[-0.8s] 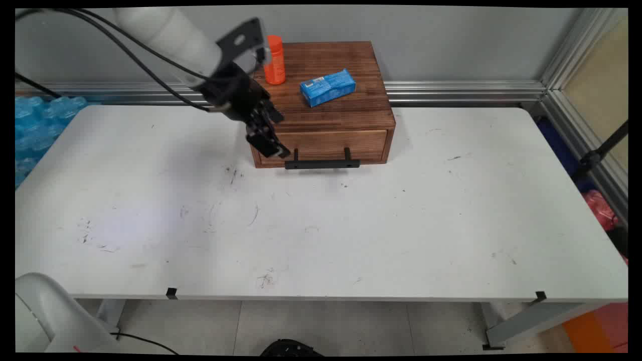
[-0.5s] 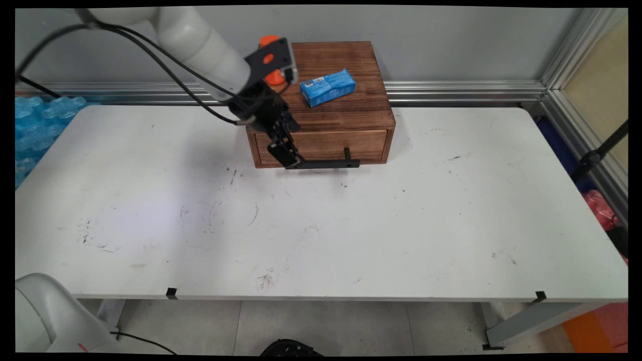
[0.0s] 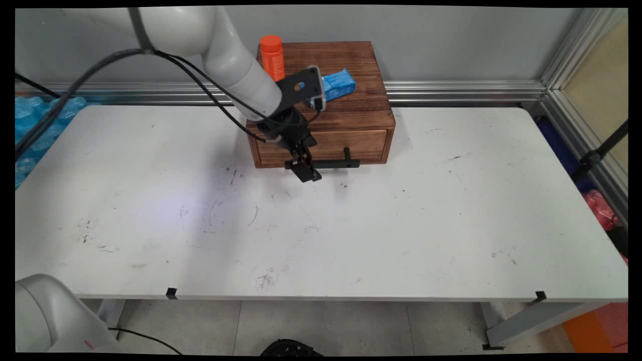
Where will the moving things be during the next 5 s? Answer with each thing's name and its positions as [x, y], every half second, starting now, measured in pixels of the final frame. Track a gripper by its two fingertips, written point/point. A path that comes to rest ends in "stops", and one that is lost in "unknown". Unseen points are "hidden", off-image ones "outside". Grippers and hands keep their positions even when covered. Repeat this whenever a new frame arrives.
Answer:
wooden drawer with black handle: [320, 147] [320, 147] [320, 147] [320, 148] [321, 151] [322, 156] [322, 161] [323, 166] [324, 171] [325, 176] [325, 181]
orange and black snack packet: hidden hidden hidden hidden hidden hidden hidden [323, 150] [324, 160] [325, 170] [325, 178]
black robot gripper: [315, 178]/[312, 143] [319, 189]/[318, 154] [321, 195]/[319, 160] [322, 202]/[320, 165] [323, 209]/[320, 172] [322, 222]/[319, 182] [321, 234]/[319, 192] [320, 247]/[318, 203] [318, 262]/[316, 215] [320, 275]/[318, 226] [323, 288]/[320, 236]

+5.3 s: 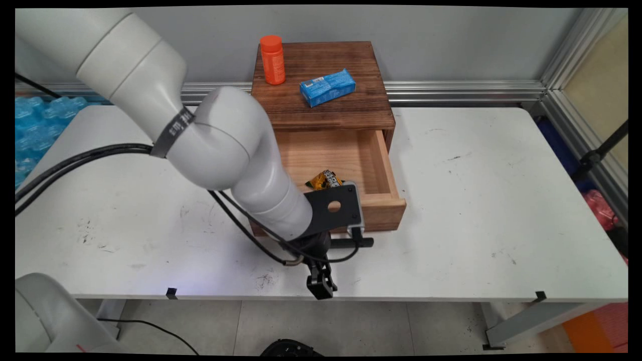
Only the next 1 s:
orange and black snack packet: [326, 183] [328, 194] [330, 206]
black robot gripper: [325, 296]/[322, 243] [326, 314]/[322, 257] [327, 332]/[323, 271]

